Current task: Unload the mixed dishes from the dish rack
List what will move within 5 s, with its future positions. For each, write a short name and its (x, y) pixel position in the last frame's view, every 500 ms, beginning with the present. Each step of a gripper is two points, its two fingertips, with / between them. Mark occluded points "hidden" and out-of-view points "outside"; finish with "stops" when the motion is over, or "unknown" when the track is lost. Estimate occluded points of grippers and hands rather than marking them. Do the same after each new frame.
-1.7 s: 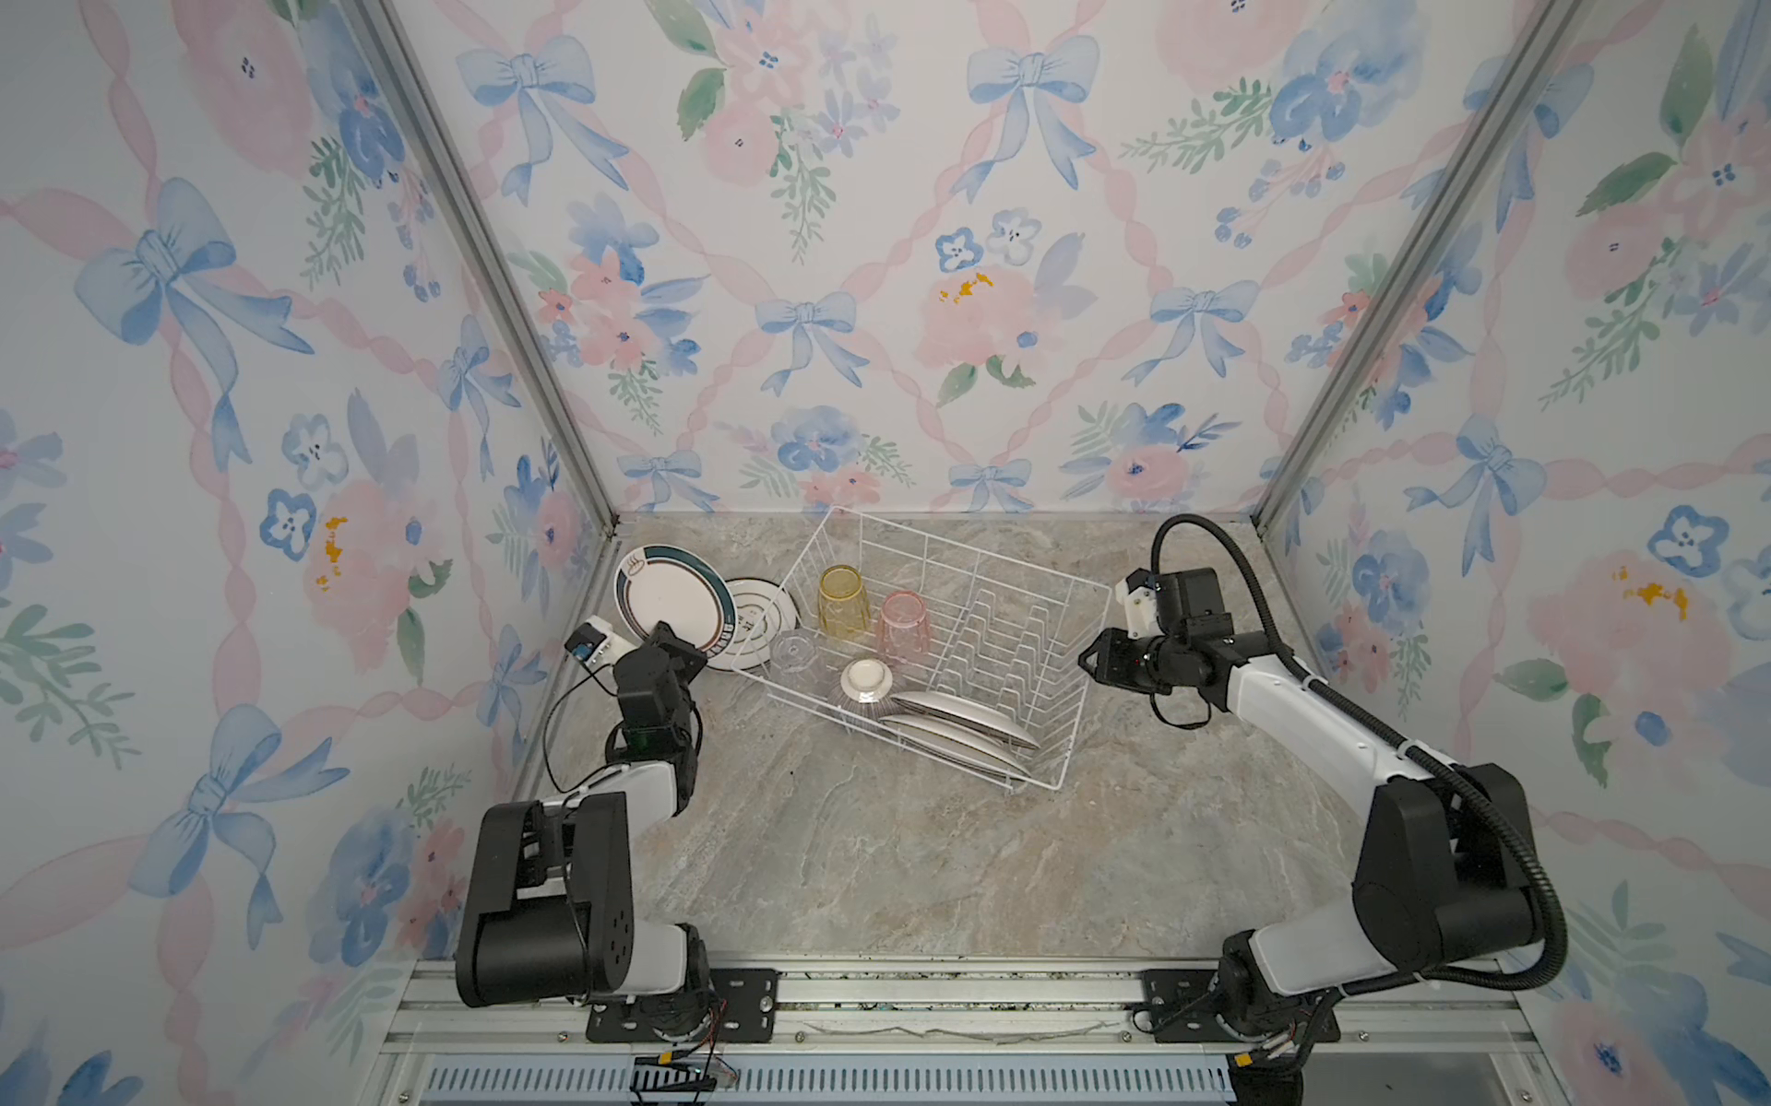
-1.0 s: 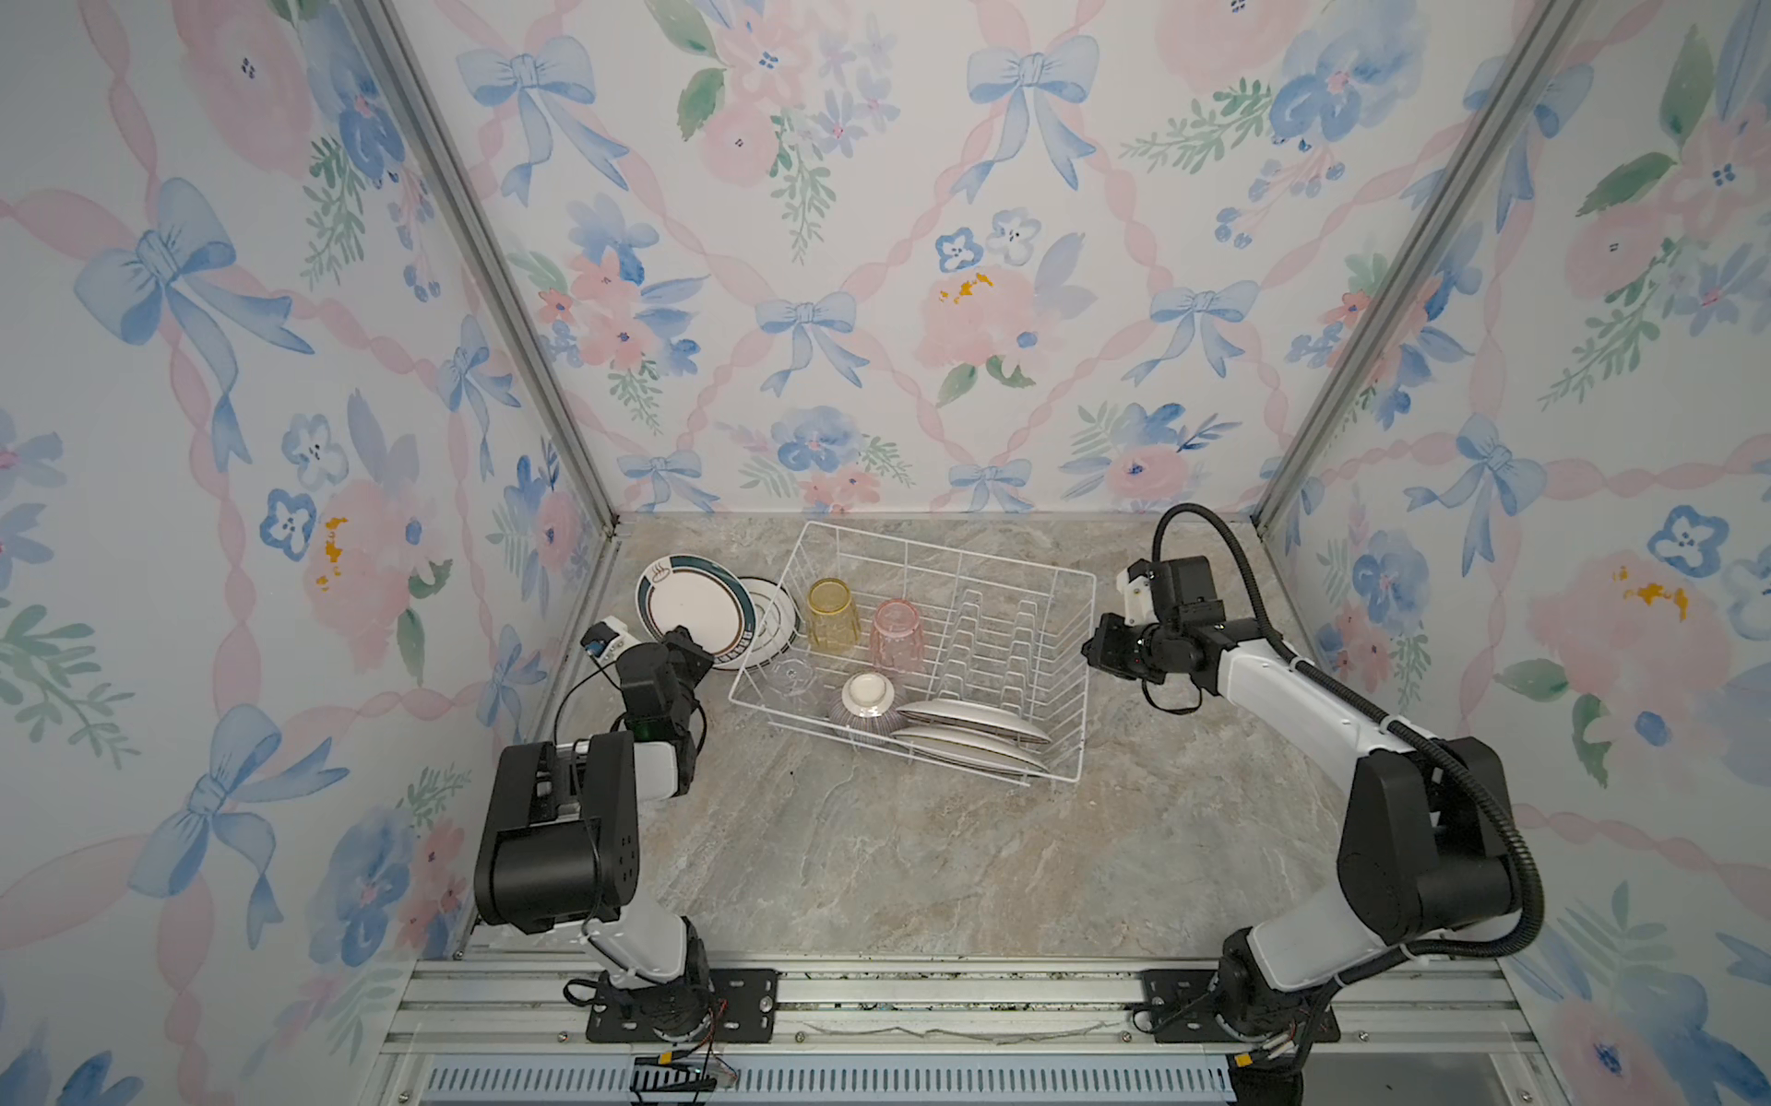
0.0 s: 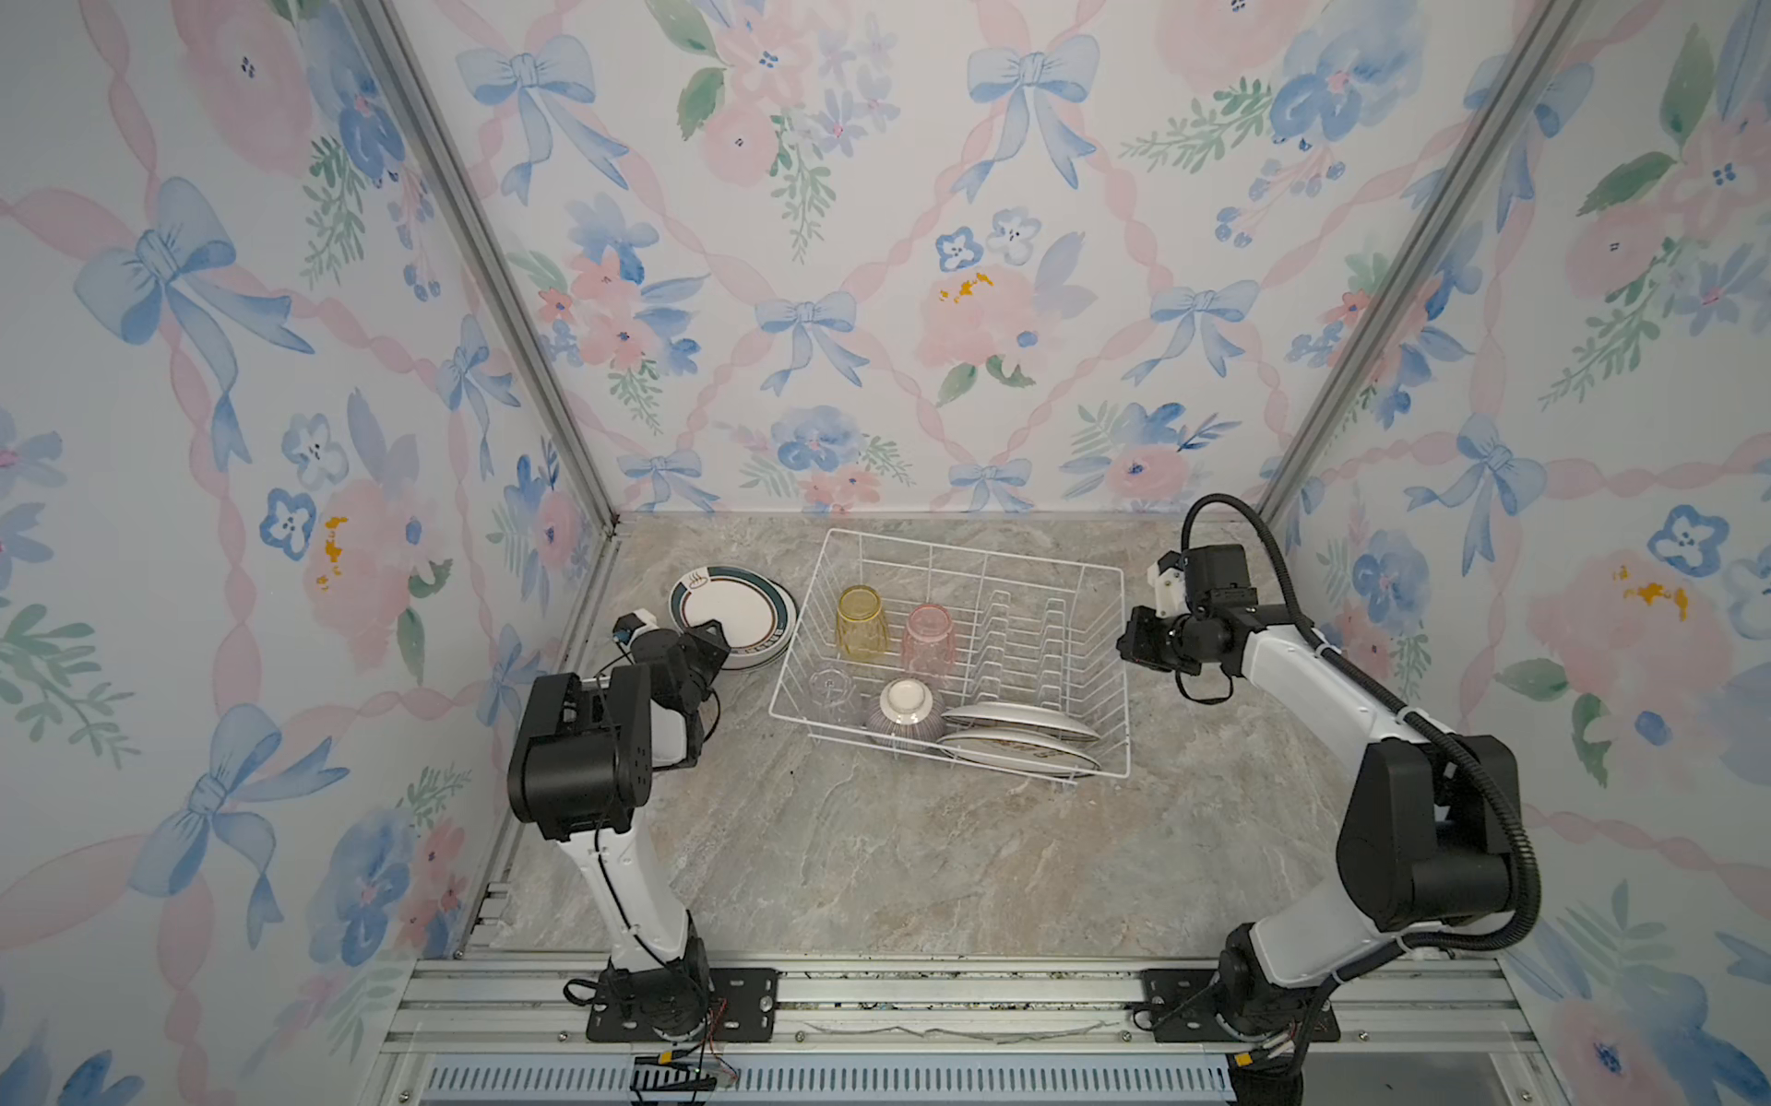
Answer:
robot's left gripper: (713, 634)/(719, 625) (714, 643)/(725, 625) (718, 653)/(734, 630) (722, 653)/(743, 628) (719, 665)/(746, 639) (723, 666)/(752, 641) (723, 677)/(753, 652) (713, 663)/(745, 638) (679, 659)/(713, 640) (782, 668)/(816, 673) (925, 689)/(946, 716)
robot's right gripper: (1121, 644)/(1123, 644) (1120, 643)/(1122, 644) (1116, 639)/(1118, 639) (1113, 638)/(1115, 639) (1107, 636)/(1109, 637) (1105, 637)/(1107, 638) (1100, 636)/(1102, 636) (1099, 635)/(1101, 635) (1097, 634)/(1102, 637) (1103, 600)/(1127, 606) (1131, 589)/(1157, 594)

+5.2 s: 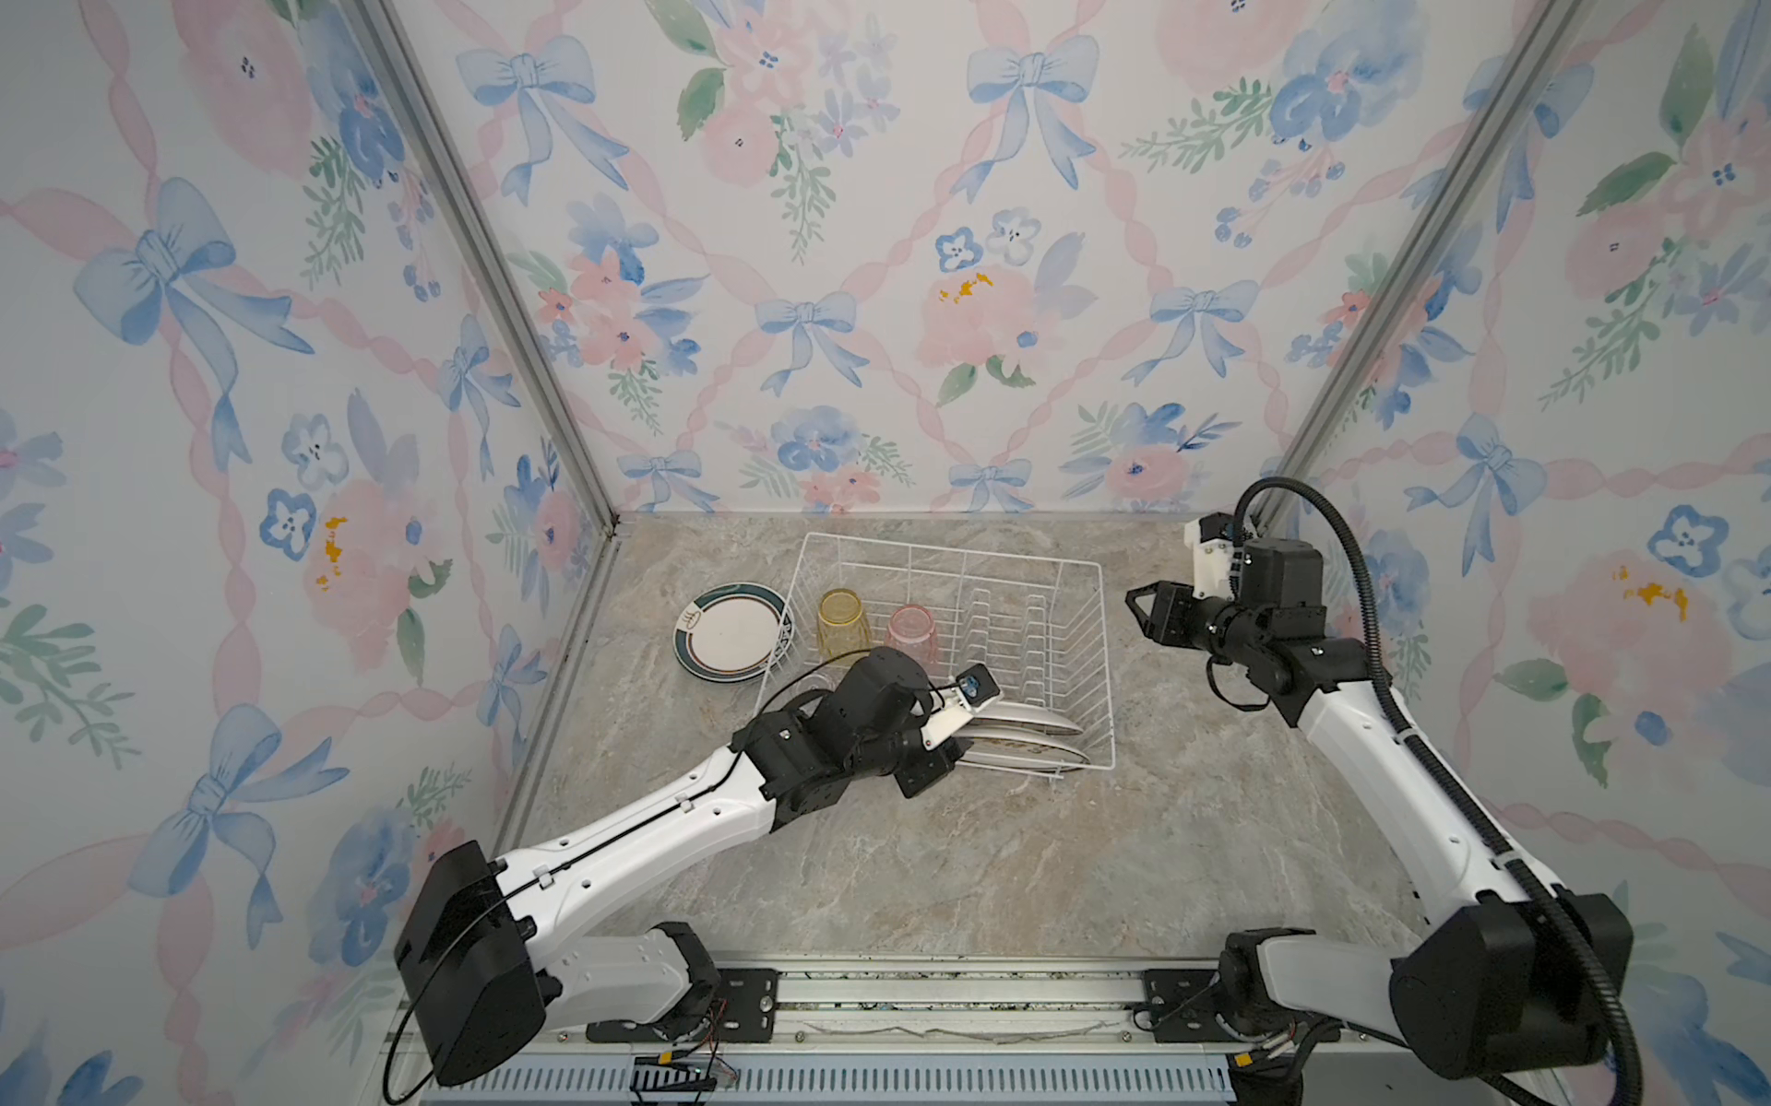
plate with red lettering: (1002, 747) (1006, 747) (1016, 745) (1027, 741) (1023, 737) (1015, 698) (1020, 660) (1024, 627) (1024, 596) (1027, 585) (1031, 583)
robot's left gripper: (951, 714)/(968, 745) (956, 731)/(969, 759) (969, 728)/(978, 747) (978, 720)/(980, 724) (974, 704)/(976, 707) (945, 682)/(947, 684) (944, 631)/(946, 634) (923, 589)/(926, 591) (943, 583)/(946, 584) (950, 586)/(952, 588) (956, 591)/(958, 592)
robot's right gripper: (1127, 596)/(1153, 600) (1127, 597)/(1153, 600) (1126, 600)/(1152, 603) (1127, 604)/(1153, 606) (1126, 605)/(1152, 607) (1120, 599)/(1142, 596) (1113, 607)/(1133, 601) (1126, 607)/(1145, 599) (1121, 601)/(1131, 595) (1093, 605)/(1100, 600) (1077, 591)/(1080, 589)

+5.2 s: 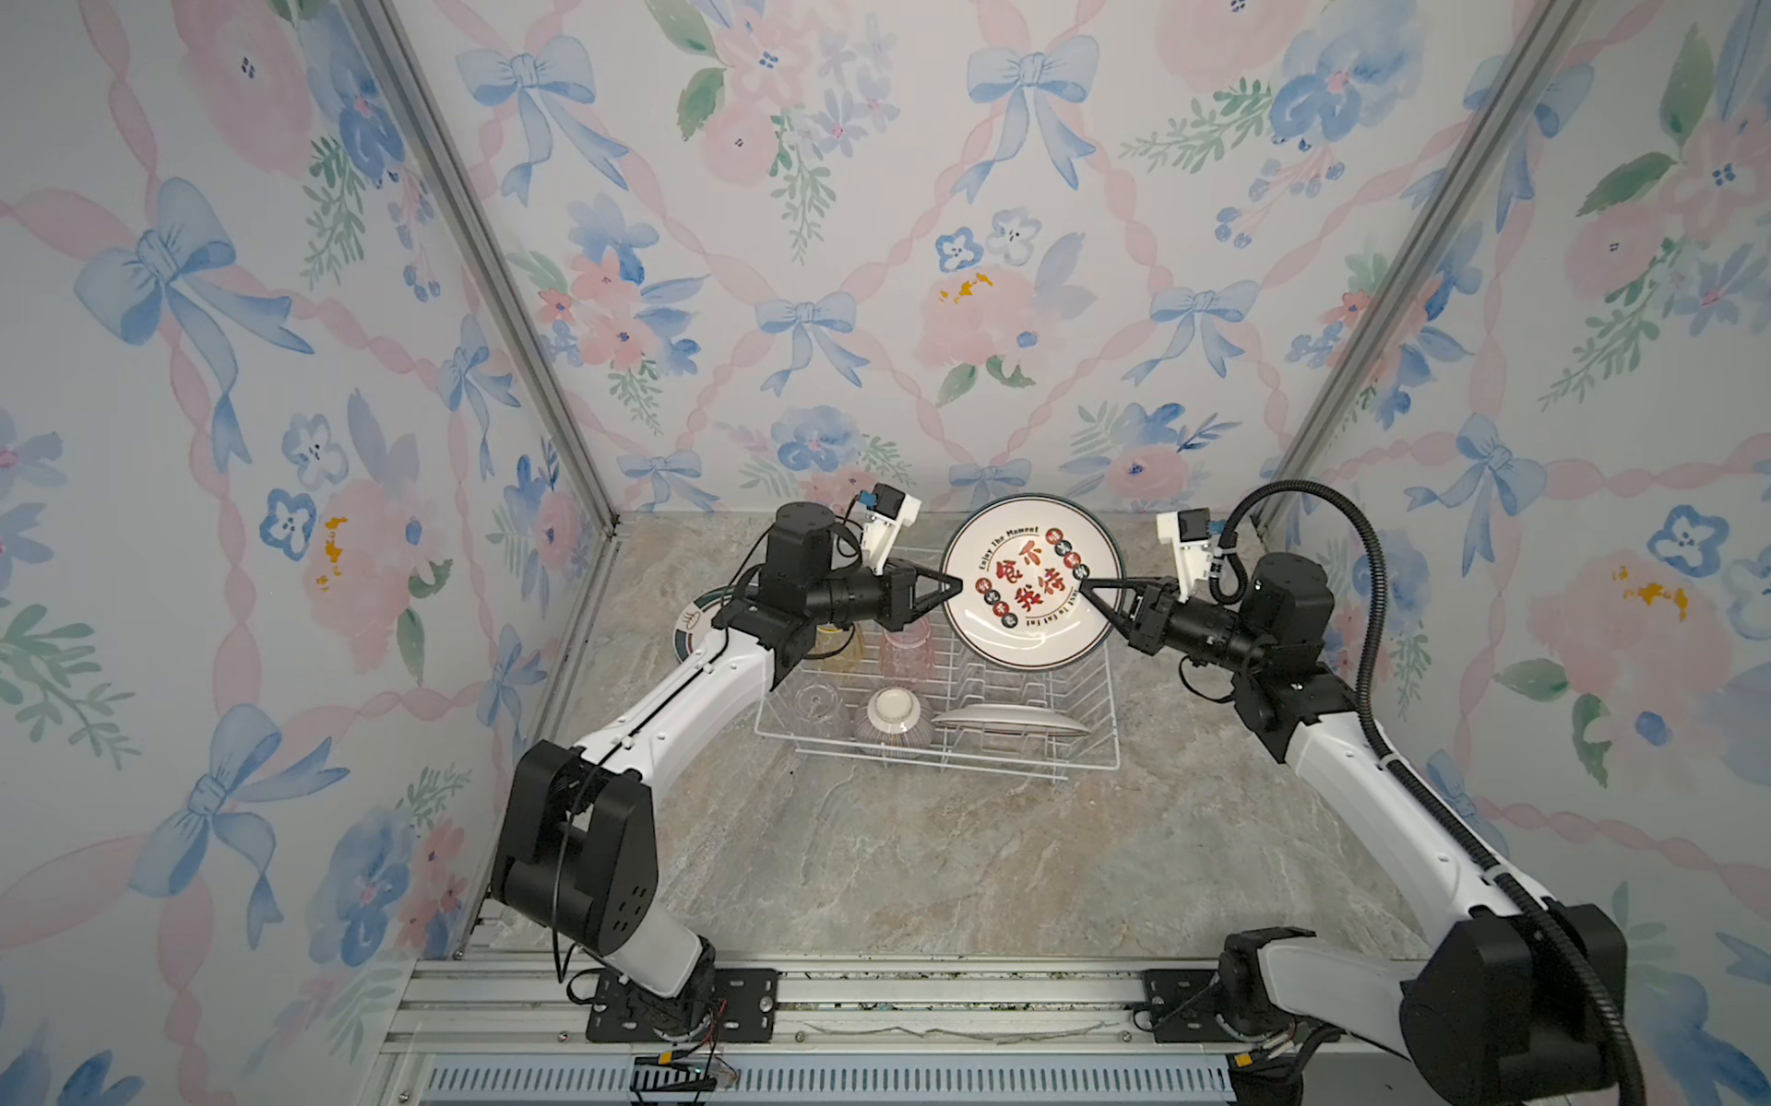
plate with red lettering: (1032, 581) (1048, 576) (1186, 558) (1203, 617) (1182, 635) (1165, 651) stops
robot's left gripper: (958, 586)/(960, 586) (956, 576)/(979, 590) (892, 536)/(944, 569) (882, 539)/(938, 570) (887, 547)/(942, 577) (890, 551)/(944, 580) (908, 564)/(962, 602) (958, 652)/(994, 713) (964, 653)/(998, 724) (968, 661)/(993, 729) (984, 669)/(996, 709)
robot's right gripper: (1080, 585)/(1082, 584) (1082, 579)/(1084, 579) (1227, 556)/(1230, 558) (1232, 650)/(1234, 653) (1198, 671)/(1199, 674) (1193, 665)/(1203, 689) (1215, 662)/(1239, 700) (1252, 626)/(1283, 662) (1259, 599)/(1293, 633) stops

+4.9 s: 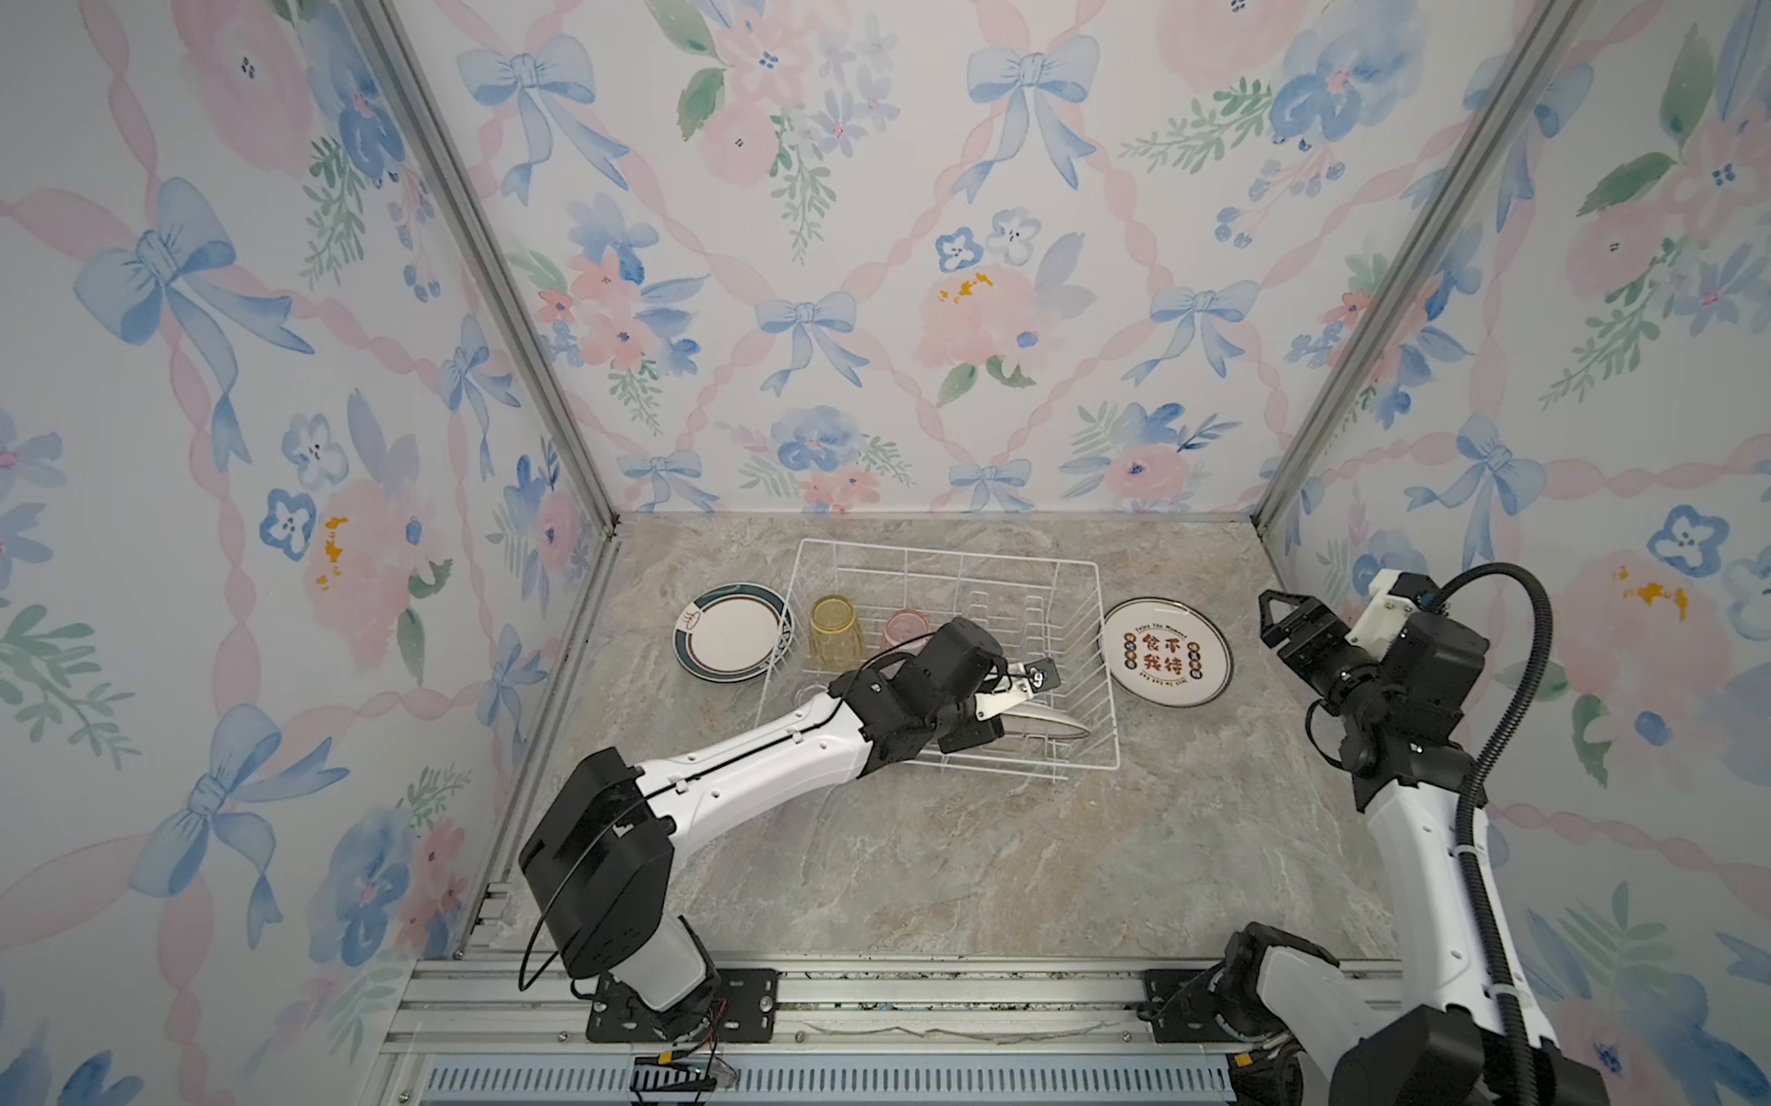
plate with red lettering: (1010, 722) (1013, 722) (1017, 719) (1021, 716) (1034, 680) (1025, 613) (1033, 606) (1045, 601) (1046, 593) (1096, 567) (1180, 581)
robot's left gripper: (979, 668)/(994, 714) (996, 682)/(1002, 707) (997, 685)/(999, 692) (1001, 681)/(1002, 684) (998, 648)/(999, 652) (965, 585)/(968, 588) (963, 580)/(965, 582) (975, 580)/(978, 581) (980, 575)/(983, 577) (937, 550)/(989, 580) (879, 573)/(943, 603)
robot's right gripper: (1264, 595)/(1298, 627) (1261, 593)/(1296, 625) (1250, 592)/(1285, 623) (1244, 592)/(1279, 622) (1224, 589)/(1258, 614) (1158, 587)/(1186, 590) (1109, 614)/(1125, 600) (1092, 613)/(1100, 606) (1083, 607)/(1085, 606) (1097, 576)/(1099, 576) (1250, 601)/(1253, 604)

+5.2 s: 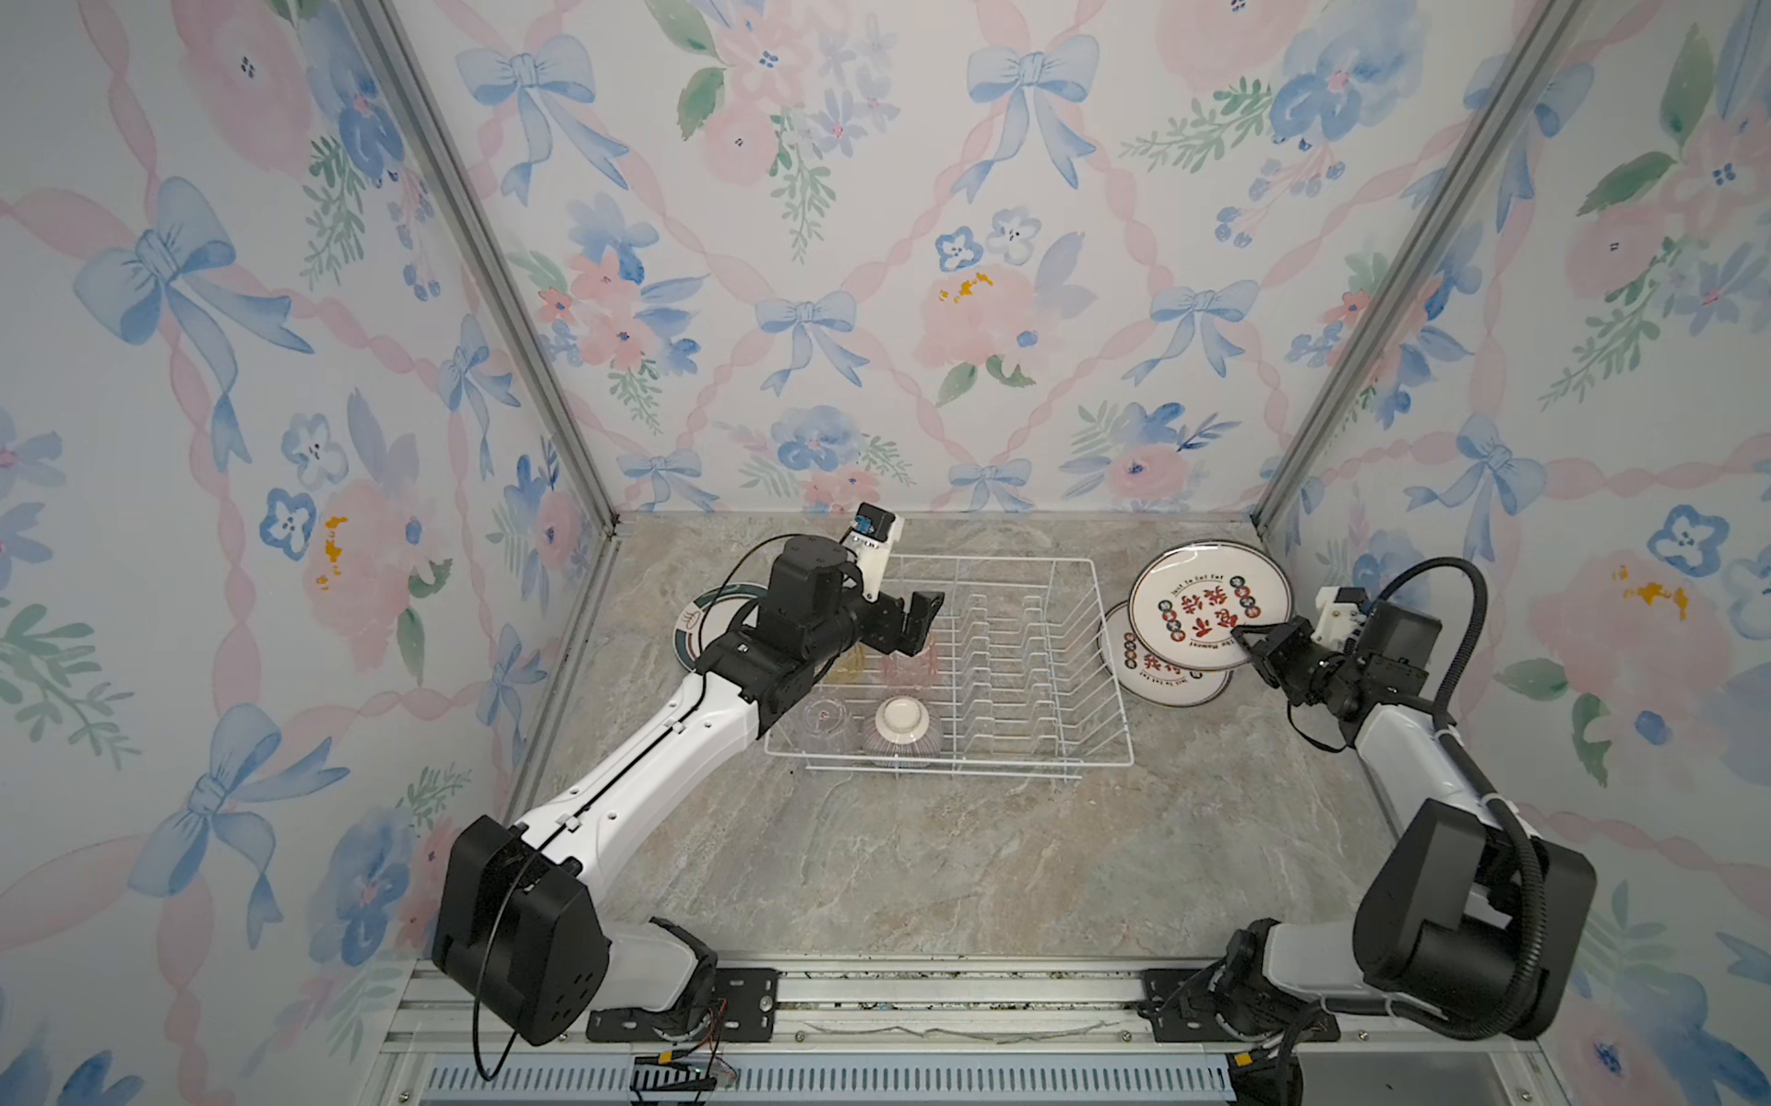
plate with red lettering: (1209, 606) (1182, 639) (1172, 646) (1168, 649) stops
robot's left gripper: (875, 569)/(941, 598) (872, 567)/(937, 596) (873, 567)/(938, 596) (875, 567)/(940, 596) (877, 568)/(941, 597) (874, 567)/(938, 596) (859, 584)/(924, 610) (864, 610)/(927, 635) (883, 620)/(941, 644) (888, 635)/(940, 658) (889, 643)/(935, 664)
robot's right gripper: (1236, 630)/(1238, 633) (1202, 660)/(1203, 664) (1189, 666)/(1191, 670) (1183, 666)/(1192, 686) (1194, 674)/(1215, 694) (1182, 686)/(1209, 708) (1214, 654)/(1249, 674) (1143, 618)/(1188, 626) (1133, 612)/(1178, 618) stops

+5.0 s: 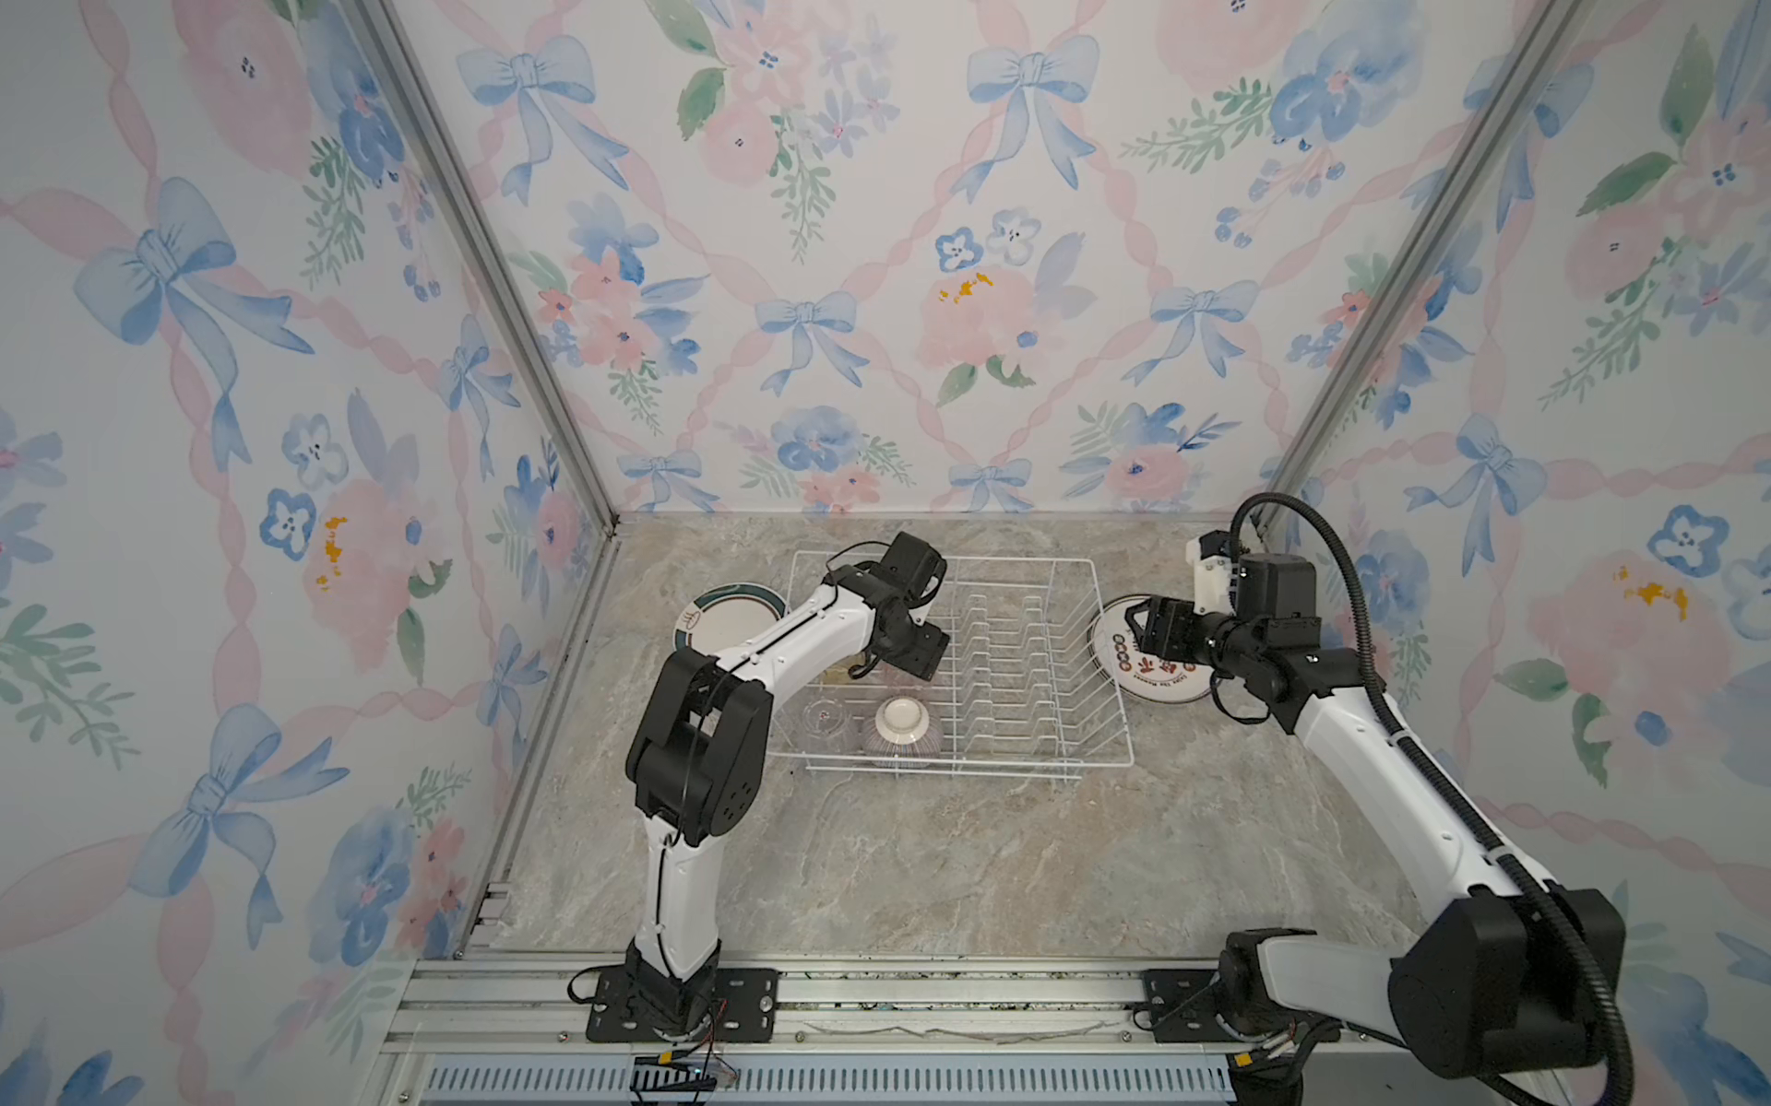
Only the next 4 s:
pink translucent cup: (910, 650) (910, 650) (933, 603) (961, 570) (949, 559) (955, 556) (966, 553) (975, 553) (992, 542)
robot's left gripper: (889, 643)/(935, 663) (893, 641)/(935, 660) (906, 591)/(946, 606) (947, 557)/(981, 573) (934, 553)/(966, 567) (940, 549)/(969, 563) (952, 548)/(978, 562) (962, 552)/(986, 567) (932, 540)/(975, 563)
robot's right gripper: (1128, 614)/(1172, 620) (1102, 618)/(1138, 622) (1053, 618)/(1065, 621) (1012, 598)/(1010, 607) (1003, 589)/(998, 598) (1011, 575)/(1004, 581) (993, 563)/(986, 566) (992, 559)/(990, 559) (1003, 537)/(1003, 537)

